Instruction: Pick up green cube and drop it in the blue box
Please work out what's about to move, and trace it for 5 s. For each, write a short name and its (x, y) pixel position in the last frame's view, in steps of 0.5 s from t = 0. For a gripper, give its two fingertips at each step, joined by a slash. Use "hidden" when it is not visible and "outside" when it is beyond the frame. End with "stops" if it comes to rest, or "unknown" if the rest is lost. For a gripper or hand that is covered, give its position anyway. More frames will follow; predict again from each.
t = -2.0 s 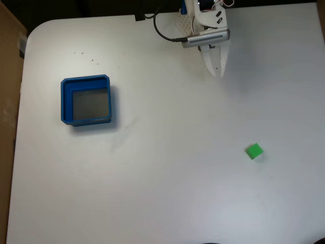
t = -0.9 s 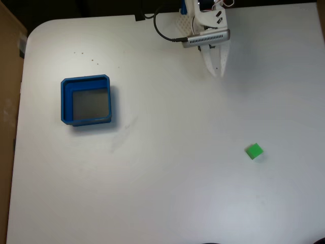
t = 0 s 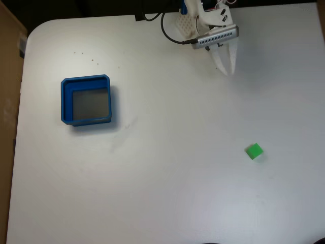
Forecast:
gripper: (232, 74)/(230, 74) (235, 65)/(233, 66) (238, 72)/(237, 73) (245, 99)/(244, 100) (248, 116)/(246, 116) (250, 126)/(248, 126) (246, 129)/(244, 129) (246, 129)/(236, 132) (246, 129)/(236, 132) (255, 126)/(246, 130) (260, 140)/(250, 143)

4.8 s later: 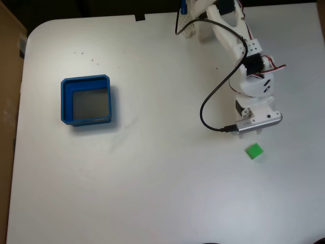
green cube: (254, 151) (254, 151) (254, 151) (254, 151) (254, 151) (255, 151) (255, 151) (254, 150) (253, 149) (215, 141) (145, 125)
gripper: (259, 134)/(249, 138) (259, 146)/(250, 150) (260, 148)/(250, 151) (261, 146)/(252, 150) (262, 146)/(253, 150) (262, 150)/(253, 154) (262, 150)/(254, 154) (261, 151)/(255, 153) (260, 149)/(254, 151) (249, 136)/(242, 137) (149, 131)/(143, 129)

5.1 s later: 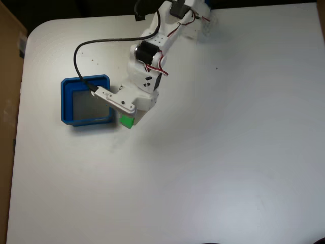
green cube: (127, 120) (98, 101) (95, 97) (92, 94) (88, 90) (96, 99) (99, 103) stops
gripper: (136, 126)/(130, 123) (104, 107)/(100, 103) (92, 95)/(88, 91) (91, 94)/(87, 90) (91, 94)/(86, 89) (91, 94)/(85, 89) (85, 80)/(79, 73) (108, 67)/(101, 61) (138, 57)/(130, 52) (147, 67)/(141, 62) (165, 68)/(157, 65)

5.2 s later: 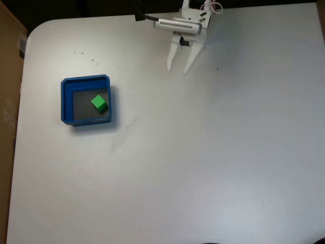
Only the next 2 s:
gripper: (182, 73)/(173, 71) (219, 74)/(210, 75) (221, 73)/(217, 74) stops

